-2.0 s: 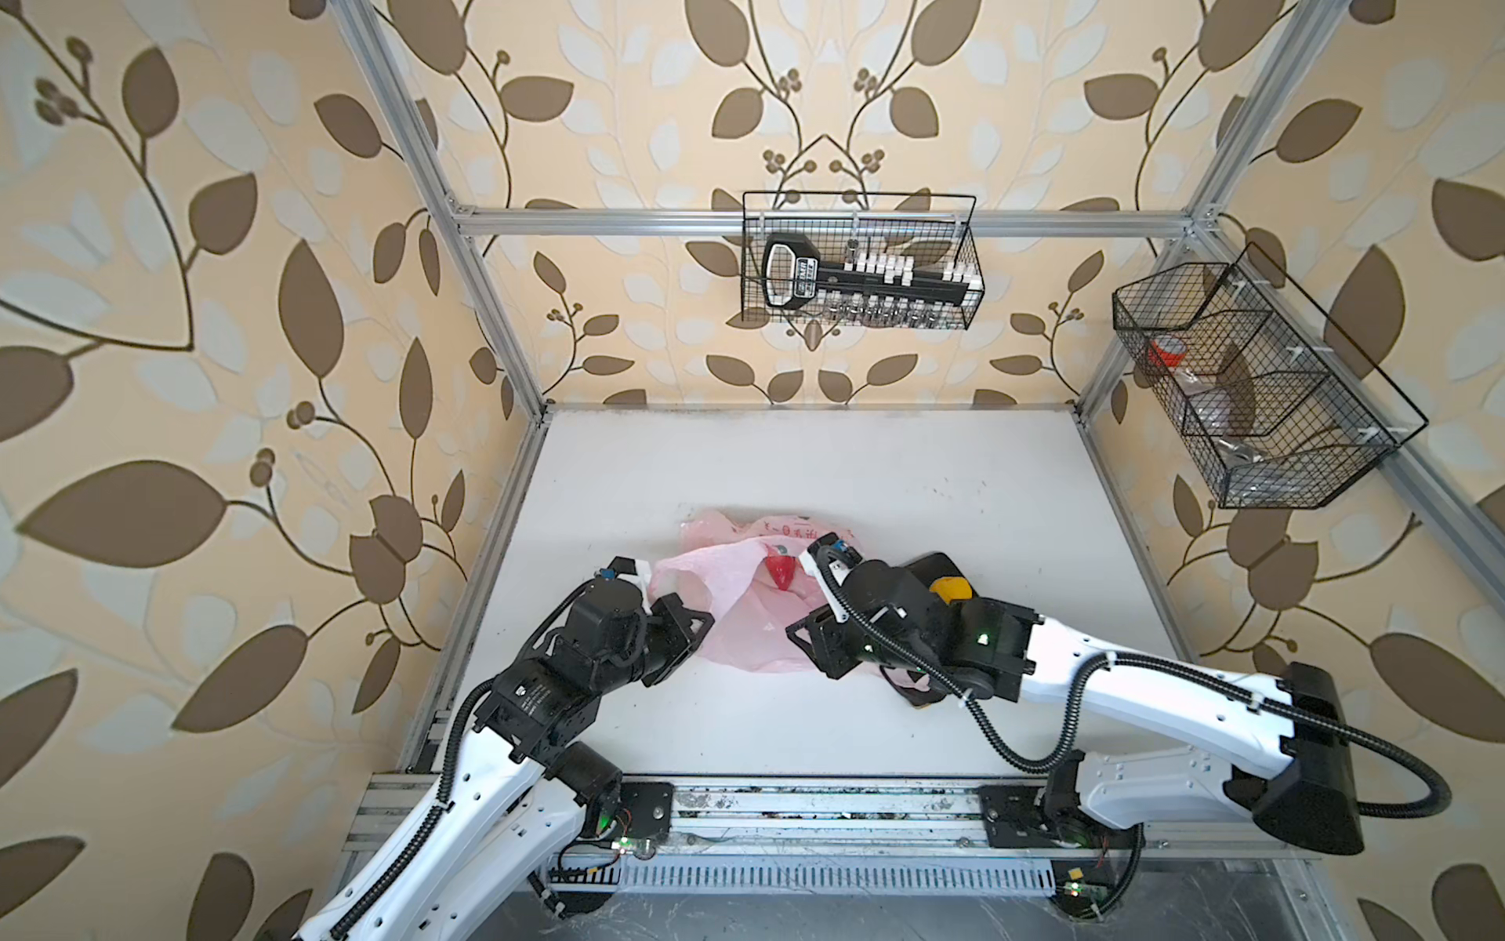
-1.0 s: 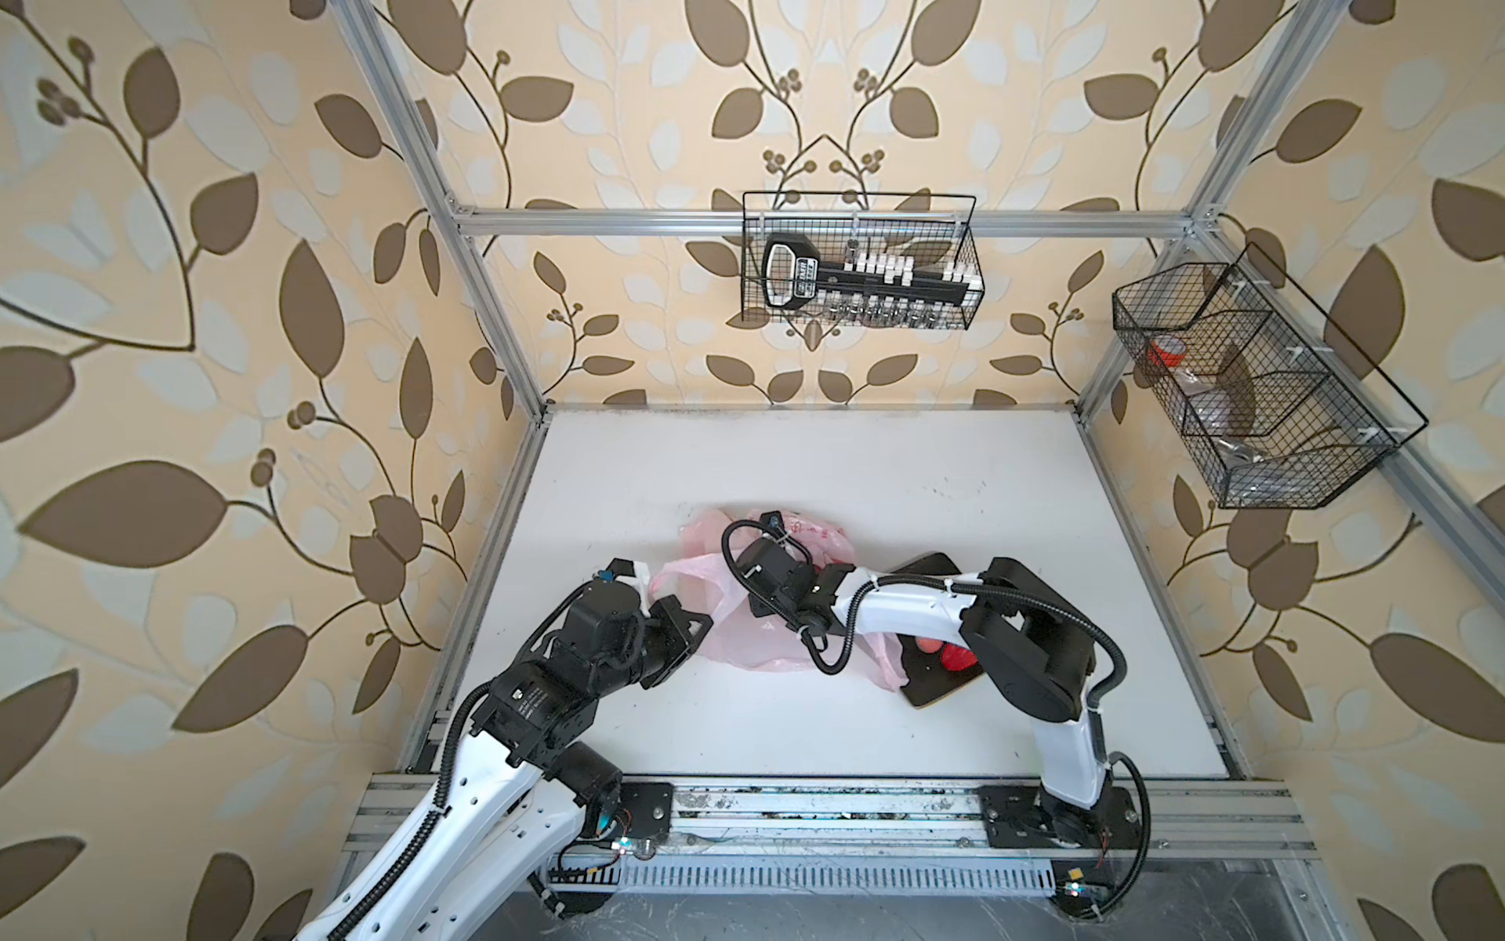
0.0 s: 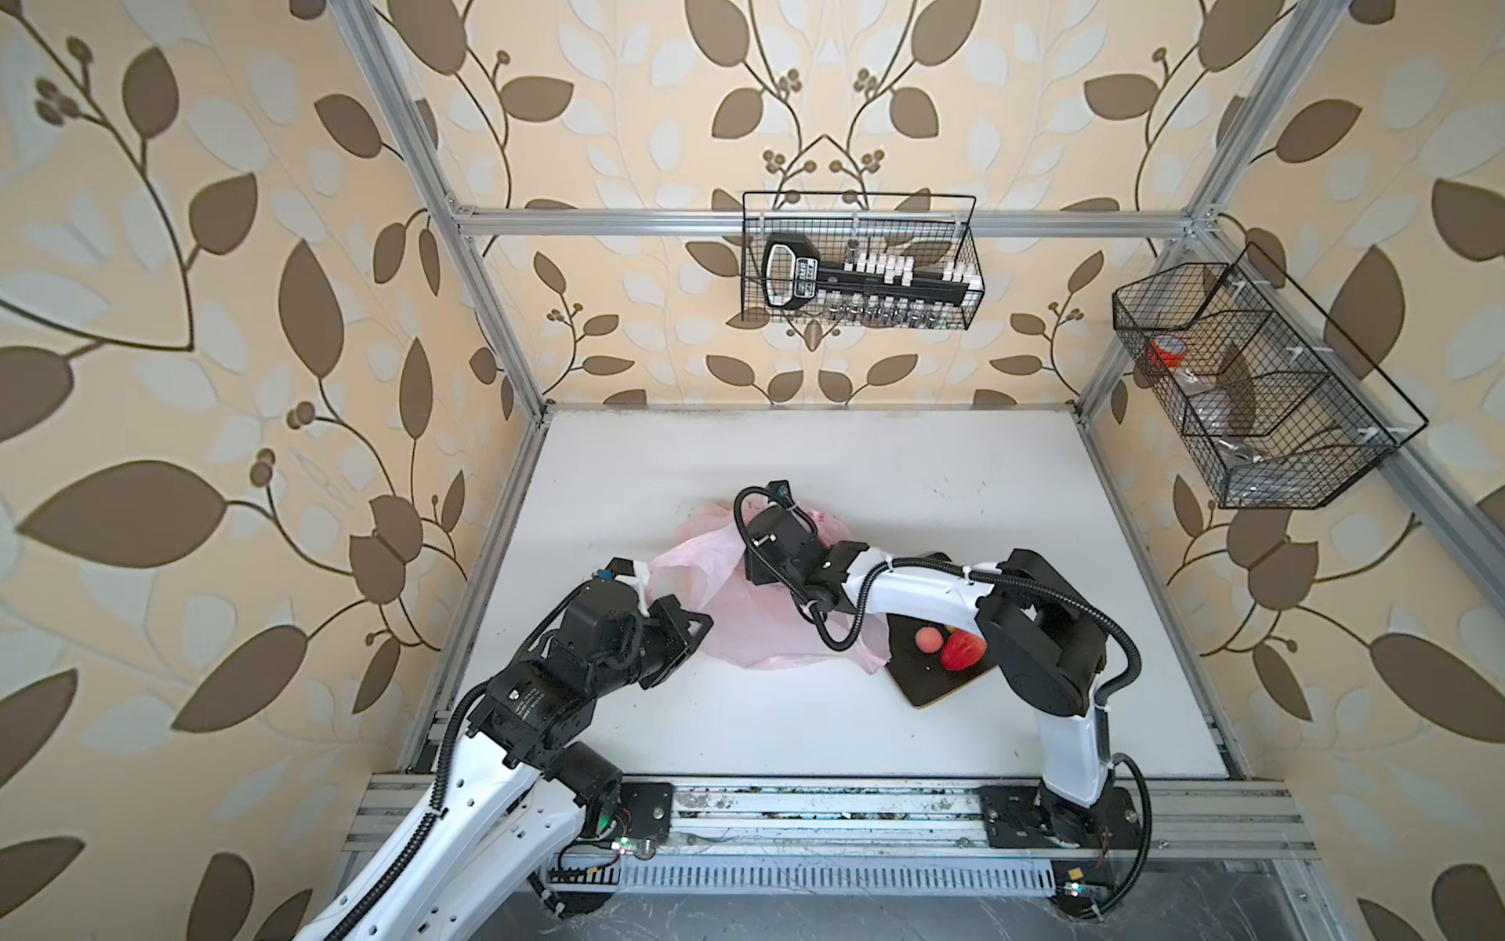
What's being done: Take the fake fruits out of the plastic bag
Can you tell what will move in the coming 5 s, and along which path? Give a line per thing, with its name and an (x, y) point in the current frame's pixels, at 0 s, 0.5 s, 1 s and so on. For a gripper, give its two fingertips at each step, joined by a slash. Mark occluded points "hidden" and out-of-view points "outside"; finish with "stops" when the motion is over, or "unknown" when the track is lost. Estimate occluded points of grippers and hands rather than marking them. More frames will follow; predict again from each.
red fake apple: hidden hidden hidden hidden (811, 605) (935, 542) hidden hidden hidden hidden (912, 621)
robot's right gripper: (748, 547)/(784, 542) (750, 549)/(785, 547) (758, 542)/(780, 540) (749, 565)/(771, 559) (787, 619)/(807, 607) (909, 543)/(933, 539) (959, 591)/(985, 598) (899, 591)/(922, 596) (883, 602)/(906, 605) (881, 595)/(920, 599) (962, 529)/(998, 536)

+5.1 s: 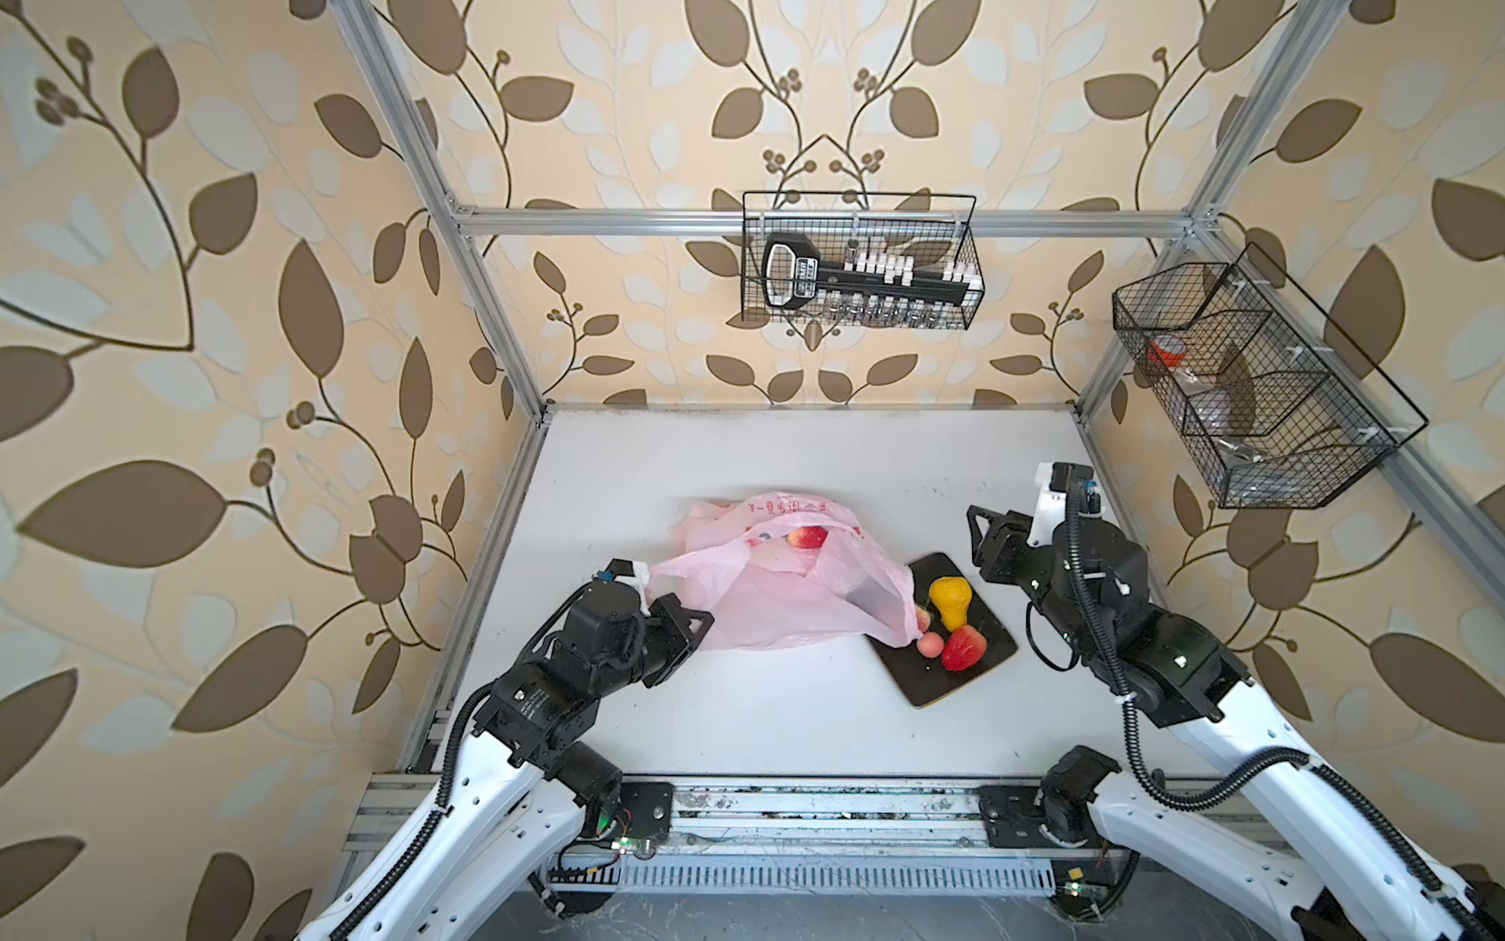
pink plastic bag: (781, 574) (771, 574) (767, 574) (767, 568) (754, 555) (756, 558) (763, 567) (766, 567) (773, 567) stops
yellow fake pear: hidden hidden hidden hidden hidden hidden hidden (793, 602) (864, 610) (963, 603) (961, 621)
robot's right gripper: (967, 512)/(1001, 517) (783, 583)/(812, 572) (736, 554)/(768, 559) (721, 524)/(763, 538) (719, 511)/(757, 525) (746, 524)/(773, 528) (748, 549)/(774, 551) (770, 609)/(796, 601) (846, 638)/(870, 626) (948, 599)/(980, 604) (945, 628)/(976, 636)

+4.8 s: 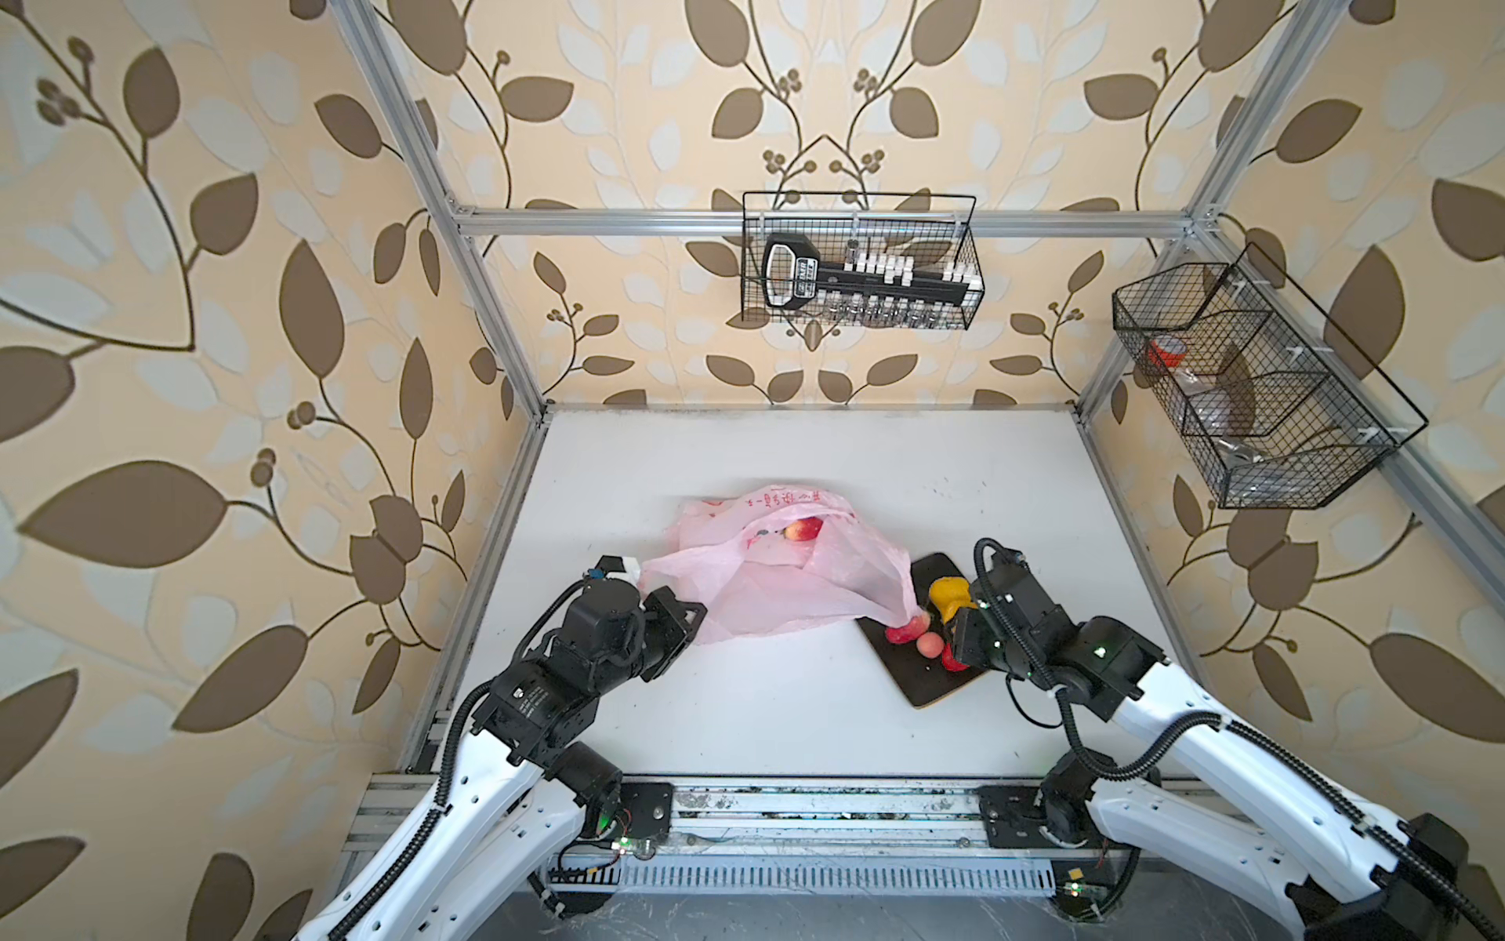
pink plastic bag: (778, 567) (778, 567) (779, 567) (781, 567) (773, 567) (764, 567) (761, 567) (751, 559) stops
fake strawberry with green leaves: (802, 529) (802, 529) (802, 529) (802, 529) (802, 529) (802, 529) (801, 528) hidden hidden hidden (771, 598)
robot's left gripper: (702, 610)/(704, 608) (702, 610)/(703, 609) (703, 611)/(704, 610) (704, 613)/(706, 612) (705, 612)/(706, 610) (709, 614)/(710, 613) (713, 620)/(714, 619) (713, 630)/(714, 629) (708, 639)/(710, 638) (707, 633)/(708, 632) (701, 614)/(702, 612)
robot's right gripper: (949, 630)/(981, 637) (940, 622)/(970, 629) (927, 622)/(974, 631) (940, 582)/(987, 592) (829, 580)/(857, 570) (776, 580)/(809, 579) (756, 546)/(795, 533) (764, 536)/(794, 511) (760, 517)/(780, 501) (746, 551)/(762, 534) (752, 600)/(766, 585)

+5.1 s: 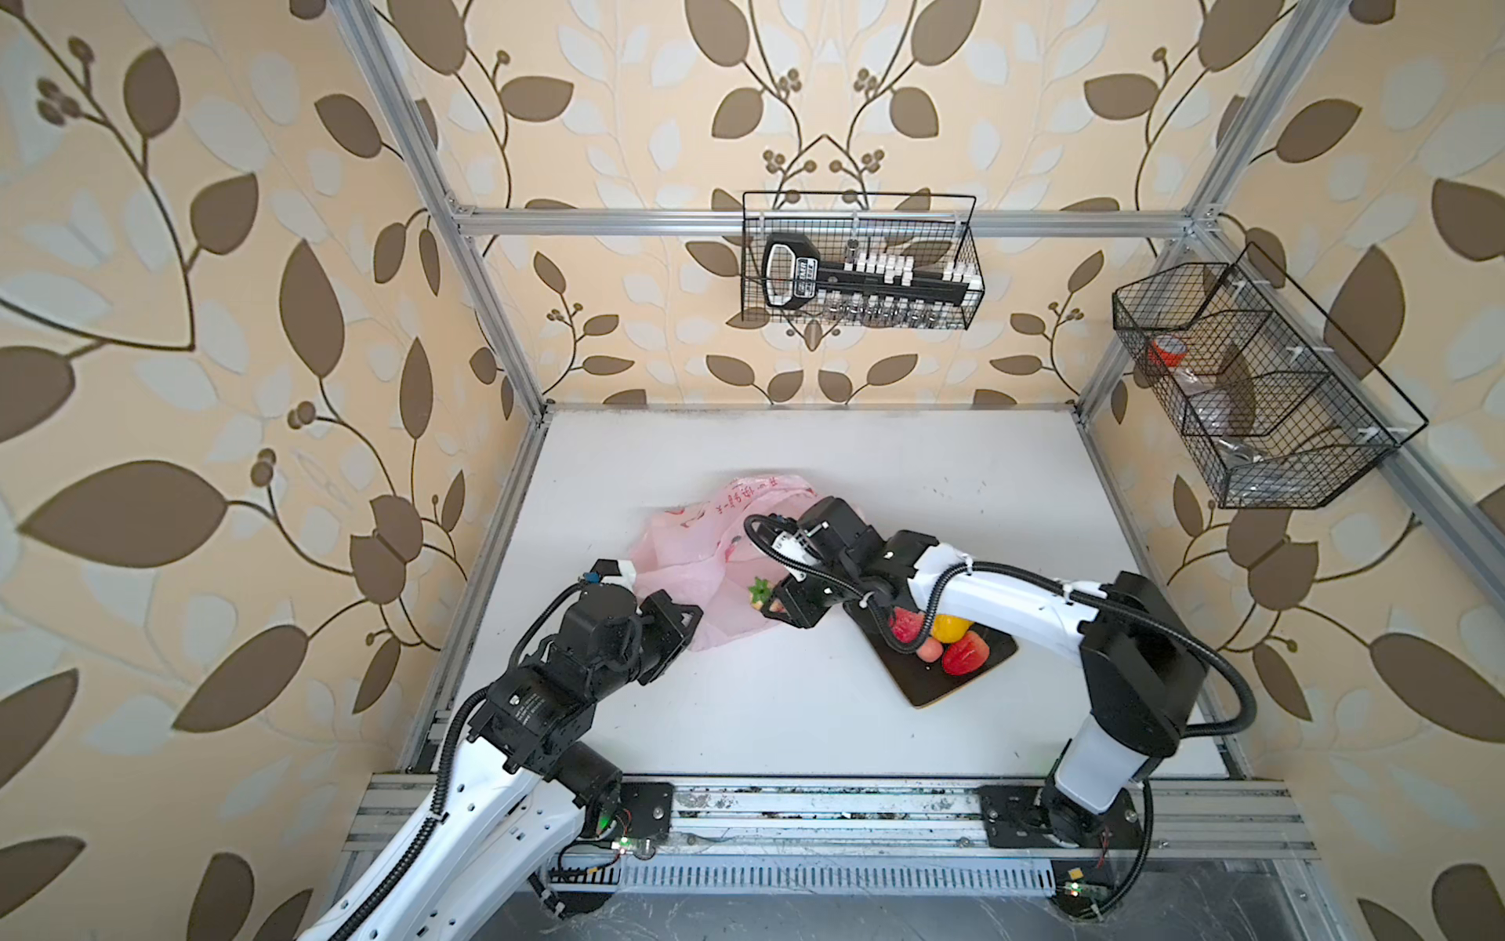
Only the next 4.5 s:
pink plastic bag: (741, 560) (750, 555) (752, 550) (754, 546) (758, 540) stops
fake strawberry with green leaves: (771, 598) (844, 602) (917, 670) stops
robot's left gripper: (698, 612)/(699, 611) (697, 611)/(698, 610) (701, 612)/(702, 610) (700, 613)/(701, 611) (717, 595)/(719, 593) (626, 617)/(674, 568) (555, 561)/(618, 528) (580, 555)/(639, 538) (587, 557)/(645, 545) (600, 560)/(657, 553)
robot's right gripper: (764, 611)/(779, 597) (836, 618)/(852, 605) (910, 684)/(932, 682) (899, 676)/(943, 674) (934, 601)/(979, 610) (997, 546)/(1043, 568) (1027, 540)/(1078, 563) (993, 543)/(1046, 551) stops

